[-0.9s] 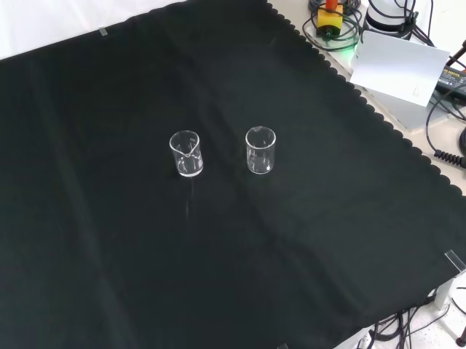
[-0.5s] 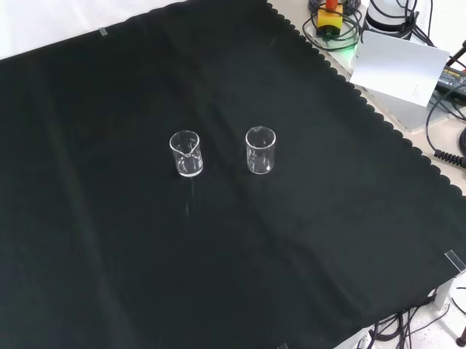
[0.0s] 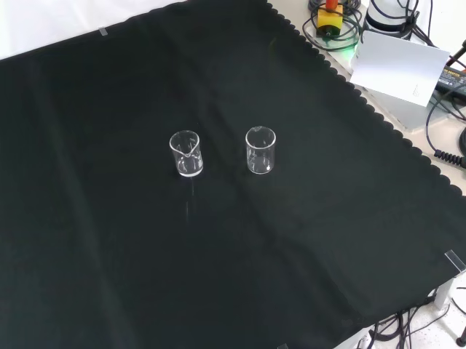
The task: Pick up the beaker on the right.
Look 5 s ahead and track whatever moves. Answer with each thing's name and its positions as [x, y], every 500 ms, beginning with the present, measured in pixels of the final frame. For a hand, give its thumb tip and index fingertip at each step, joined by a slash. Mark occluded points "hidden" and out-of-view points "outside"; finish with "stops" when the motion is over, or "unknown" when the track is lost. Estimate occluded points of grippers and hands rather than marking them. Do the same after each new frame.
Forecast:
white five-fingered robot hand: outside outside outside [210, 49]/[153, 36] [208, 70]/[149, 61] [206, 98]/[147, 95] [207, 113]/[150, 114] [206, 124]/[150, 125] [206, 131]/[151, 135] [207, 138]/[153, 144] [211, 142]/[157, 148]

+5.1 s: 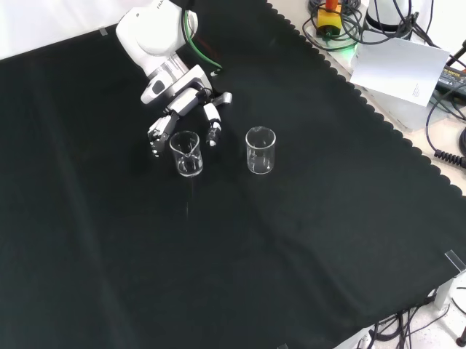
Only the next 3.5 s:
clear glass beaker: [187, 153] [187, 153] [188, 154] [188, 154] [189, 153] [193, 150] [184, 129] [185, 101]
white five-fingered robot hand: [212, 143]/[158, 149] [209, 148]/[158, 152] [210, 151]/[165, 157] [208, 153]/[164, 158] [208, 153]/[166, 158] [213, 150]/[174, 155] [205, 132]/[164, 133] [208, 105]/[165, 104]

